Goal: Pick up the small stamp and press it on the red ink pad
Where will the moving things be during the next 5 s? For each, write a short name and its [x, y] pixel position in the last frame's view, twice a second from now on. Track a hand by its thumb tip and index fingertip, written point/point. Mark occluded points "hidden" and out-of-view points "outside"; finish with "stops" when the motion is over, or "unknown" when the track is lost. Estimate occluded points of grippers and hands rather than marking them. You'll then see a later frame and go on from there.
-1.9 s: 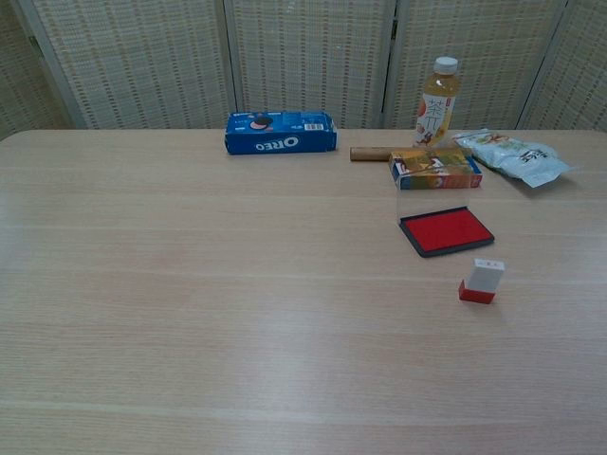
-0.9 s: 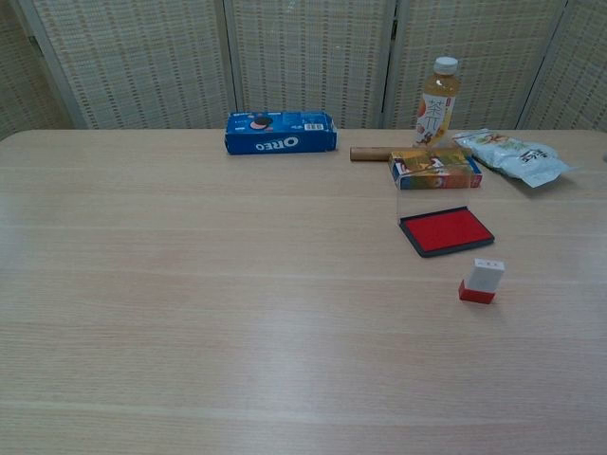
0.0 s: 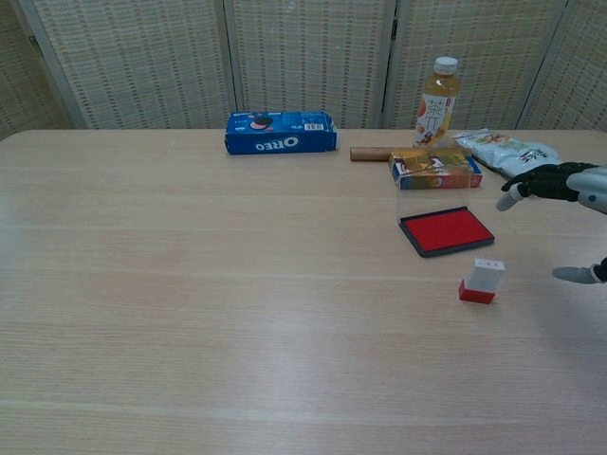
small white and red stamp: [481, 282] [481, 282] [480, 281] [465, 266] [444, 257] [440, 256] [440, 256] [440, 256] [441, 257] [439, 240] [453, 212]
five-fingered robot hand: [554, 273]/[499, 209] [508, 282]/[459, 222] [499, 278]/[451, 221] [476, 262]/[434, 209] [452, 247]/[407, 193] [470, 243]/[423, 180] [486, 249]/[439, 195] [452, 260]/[425, 227] [450, 263]/[433, 237] [447, 246]/[435, 223] [462, 216]/[452, 194]

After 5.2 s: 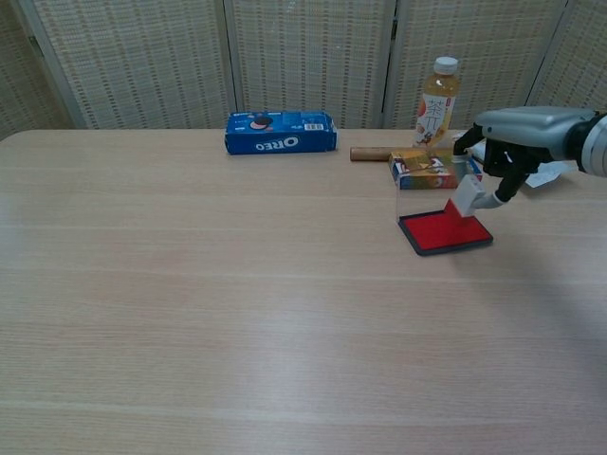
small white and red stamp: [464, 201] [460, 199] [453, 205] [450, 213] [449, 207] [449, 193] [477, 235] [478, 260] [479, 267] [483, 271] [486, 272]
five-fingered robot hand: [472, 205]/[464, 183] [465, 202]/[458, 182] [456, 206]/[449, 188] [454, 215]/[446, 197] [453, 210]/[444, 192] [453, 197]/[444, 176] [485, 241]/[472, 217] [486, 264]/[471, 243] [486, 272]/[472, 249] [494, 277]/[461, 242] [514, 263]/[457, 202]

